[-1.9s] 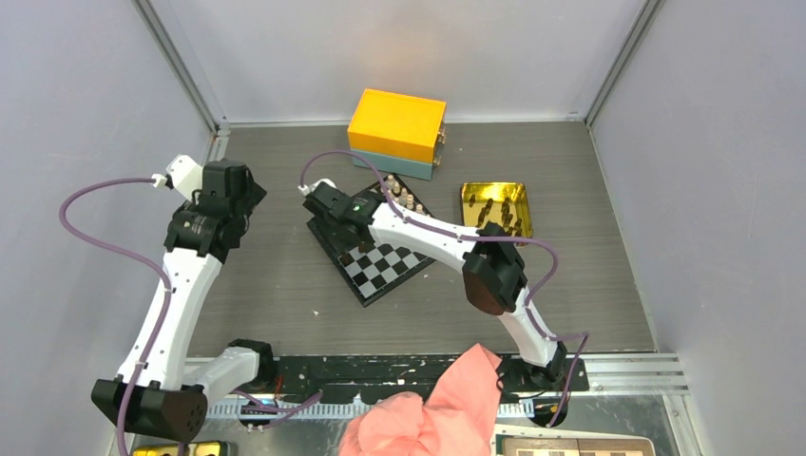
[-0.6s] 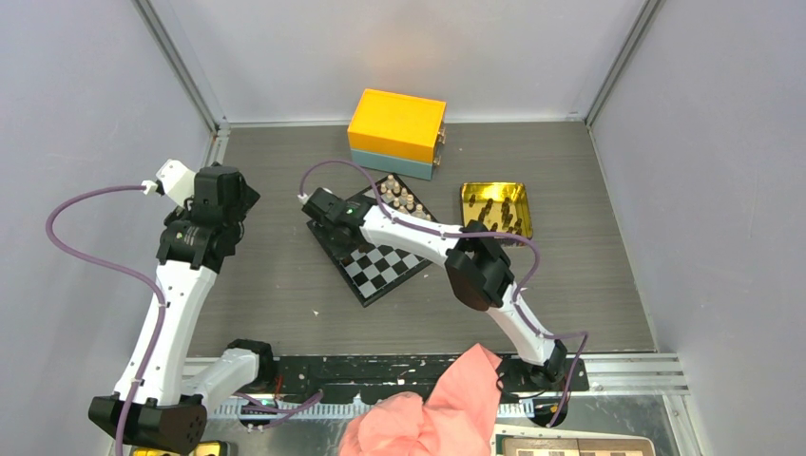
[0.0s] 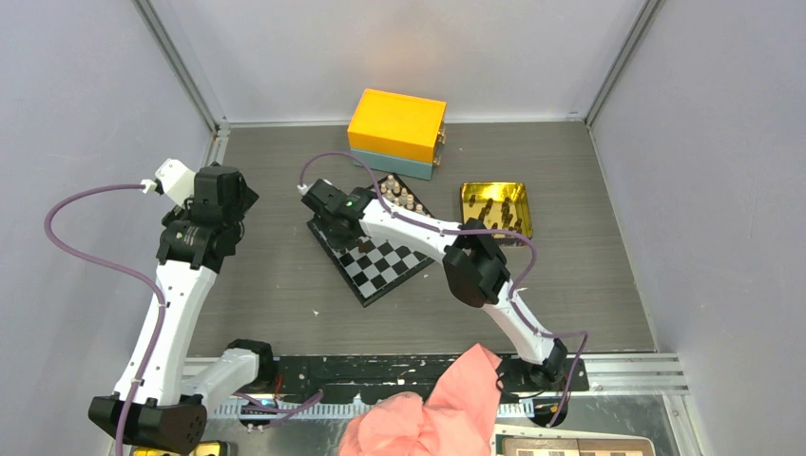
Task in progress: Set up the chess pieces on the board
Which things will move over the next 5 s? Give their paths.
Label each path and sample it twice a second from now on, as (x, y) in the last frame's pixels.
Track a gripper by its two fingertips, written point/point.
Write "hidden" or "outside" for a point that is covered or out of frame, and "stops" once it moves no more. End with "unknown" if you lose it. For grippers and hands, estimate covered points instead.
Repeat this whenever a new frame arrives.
robot's right gripper: (340, 246)/(342, 244) (338, 244)/(341, 243) (338, 245)/(340, 243) (334, 250)/(344, 242) (334, 250)/(347, 241) (347, 238)/(361, 229) (356, 241)/(368, 233) (356, 242)/(364, 237) (356, 245)/(362, 241) (357, 244)/(361, 242) (347, 248)/(351, 245)

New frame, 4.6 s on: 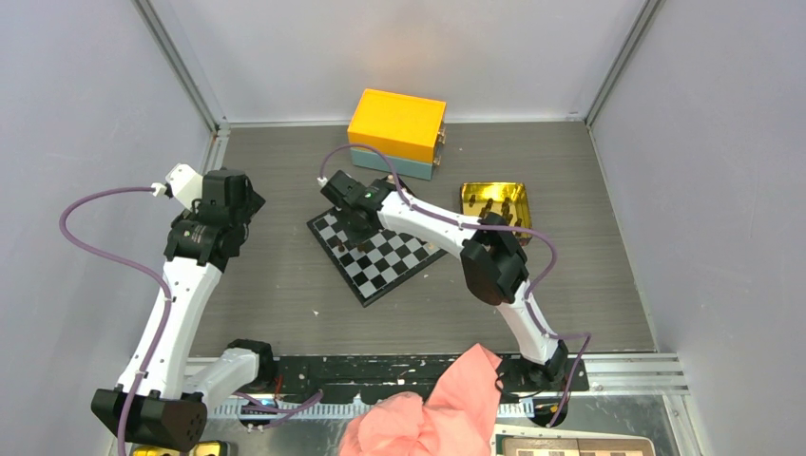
robot's left gripper: (217, 232)/(245, 199) (217, 232)/(245, 199) (216, 232)/(244, 198) (216, 231)/(244, 198) (216, 232)/(244, 198) (216, 232)/(244, 199) (209, 234)/(238, 200) (207, 216)/(237, 183) (211, 214)/(248, 192) (205, 204)/(244, 184) (214, 213)/(250, 192)
robot's right gripper: (356, 243)/(360, 240) (345, 250)/(349, 248) (343, 255)/(347, 252) (342, 255)/(346, 253) (340, 254)/(344, 251) (335, 258)/(350, 247) (334, 250)/(350, 237) (372, 192)/(395, 185) (423, 162)/(446, 160) (432, 145)/(456, 144) (470, 166)/(493, 169)

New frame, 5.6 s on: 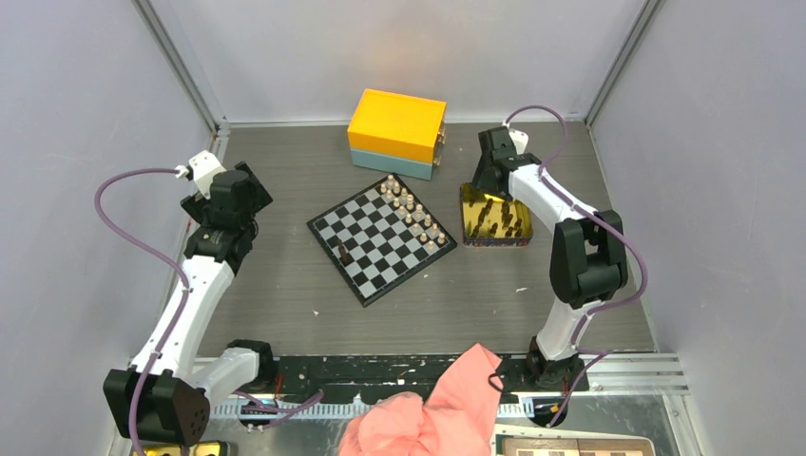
tall dark chess piece: (487, 207) (487, 207) (487, 207) (487, 207) hidden hidden hidden hidden (332, 236) stops
robot's left gripper: (216, 213)/(251, 189) (216, 213)/(250, 189) (215, 213)/(250, 190) (214, 213)/(250, 190) (210, 215)/(244, 189) (206, 222)/(238, 193) (202, 227)/(234, 197) (206, 238)/(236, 206) stops
robot's right gripper: (483, 189)/(501, 195) (485, 192)/(500, 197) (486, 199)/(494, 202) (488, 200)/(492, 202) (484, 179)/(489, 180) (406, 177)/(411, 176) (348, 205)/(352, 204) (331, 229)/(334, 226) (326, 235)/(329, 233) (330, 237)/(333, 235) (325, 238)/(339, 229)

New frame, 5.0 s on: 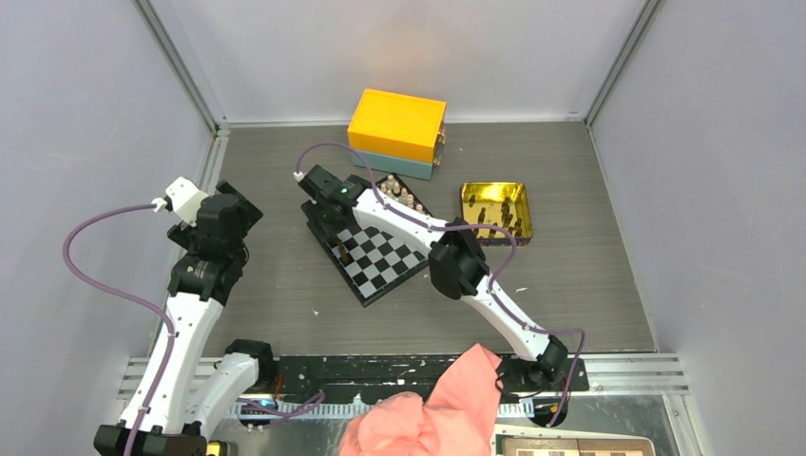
robot's left gripper: (210, 234)/(242, 204) (212, 216)/(244, 187) (239, 192)/(271, 169) (291, 180)/(327, 172) (293, 183)/(330, 177) (290, 183)/(327, 177) (289, 185)/(326, 180) (288, 184)/(325, 180) (286, 186)/(324, 182) (272, 185)/(311, 178) (250, 207)/(290, 195)
robot's right gripper: (325, 238)/(339, 229) (331, 218)/(346, 209) (437, 155)/(457, 155) (467, 193)/(483, 197) (471, 190)/(483, 193) (472, 195)/(482, 199) (469, 195)/(478, 198) (471, 196)/(475, 197) (473, 197)/(476, 198) (475, 180)/(478, 180) (391, 175)/(394, 175)

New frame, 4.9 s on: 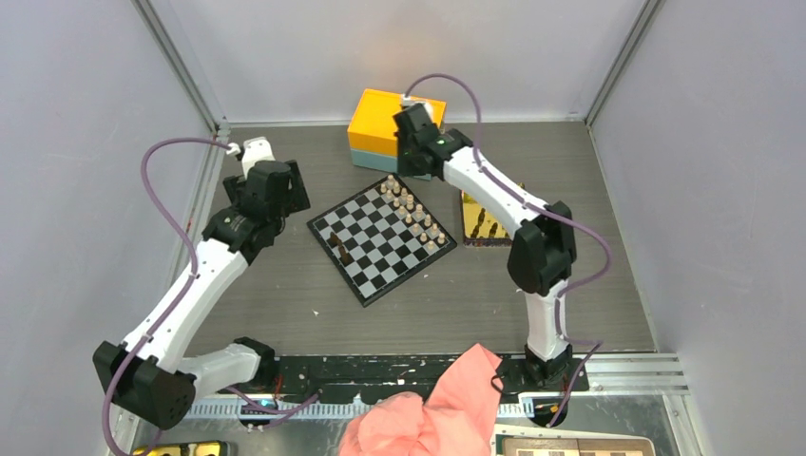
robot's left gripper: (255, 203)/(295, 191) (243, 218)/(283, 204) (246, 224)/(286, 211) (248, 227)/(288, 214) (250, 225)/(290, 211) (264, 195)/(303, 183) (296, 190)/(332, 184) (305, 195)/(340, 193) stops
robot's right gripper: (404, 169)/(408, 169) (362, 213)/(365, 212) (352, 224)/(355, 223) (353, 228)/(358, 226) (352, 228)/(362, 224) (406, 167)/(418, 166) (474, 187)/(486, 189) (476, 203)/(486, 206) (478, 206)/(487, 209) stops

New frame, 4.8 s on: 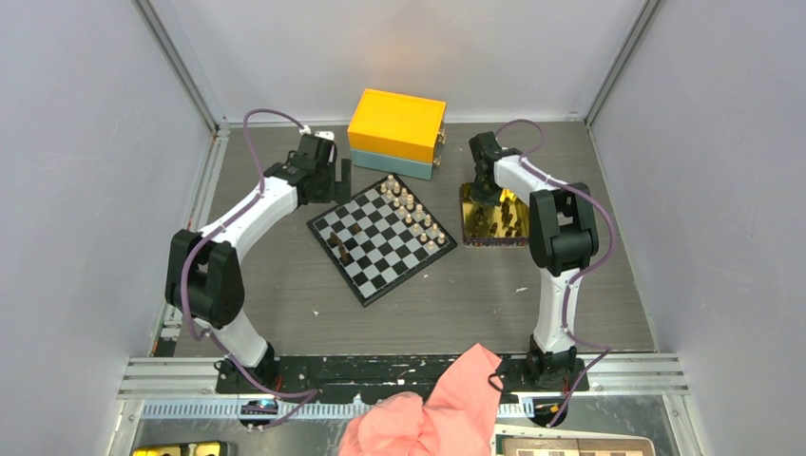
dark chess piece: (481, 210) (481, 197) (462, 181) (415, 180) (402, 181) (402, 180) (401, 185) (401, 186) (401, 187) (401, 194) hidden
robot's left gripper: (311, 196)/(345, 197) (316, 188)/(350, 187) (358, 179)/(386, 181) (394, 189)/(414, 193) (397, 196)/(416, 198) (397, 194)/(413, 196) (399, 195)/(412, 196) (404, 196)/(408, 196) (405, 198)/(408, 198) (401, 208)/(404, 209) (391, 243)/(394, 246)
robot's right gripper: (481, 209)/(484, 209) (483, 197)/(485, 198) (458, 171)/(461, 172) (415, 172)/(418, 173) (395, 178)/(397, 179) (396, 177)/(398, 178) (399, 184)/(401, 185) (397, 185)/(400, 186) (398, 186)/(401, 188) (403, 189)/(411, 193) (419, 212)/(427, 216)

